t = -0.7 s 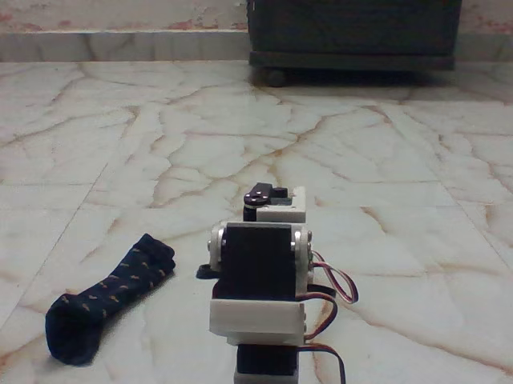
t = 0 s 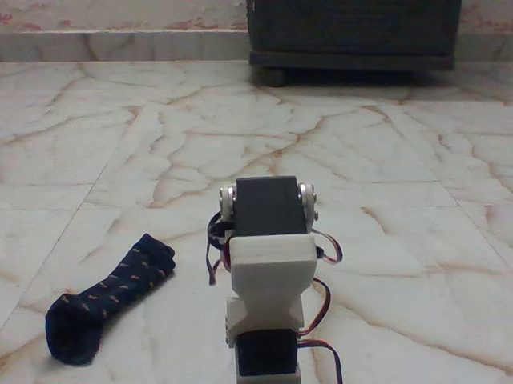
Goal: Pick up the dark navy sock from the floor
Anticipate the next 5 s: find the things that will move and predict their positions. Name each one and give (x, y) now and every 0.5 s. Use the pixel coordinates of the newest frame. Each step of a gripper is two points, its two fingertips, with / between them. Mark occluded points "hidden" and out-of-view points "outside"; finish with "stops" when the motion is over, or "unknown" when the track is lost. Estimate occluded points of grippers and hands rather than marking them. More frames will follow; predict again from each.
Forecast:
dark navy patterned sock: (106, 298) (106, 298) (106, 298) (106, 298) (114, 299) (134, 302) (155, 305) (201, 290) hidden hidden (295, 199)
gripper: (253, 215)/(253, 215) (205, 285)/(205, 286) (157, 299)/(148, 306) (100, 316)/(90, 323) (89, 345)/(79, 352) (91, 357)/(88, 359) (144, 333)/(143, 333) (201, 282)/(201, 282) (258, 256)/(257, 256) (278, 204)/(278, 205) (286, 176)/(286, 176)

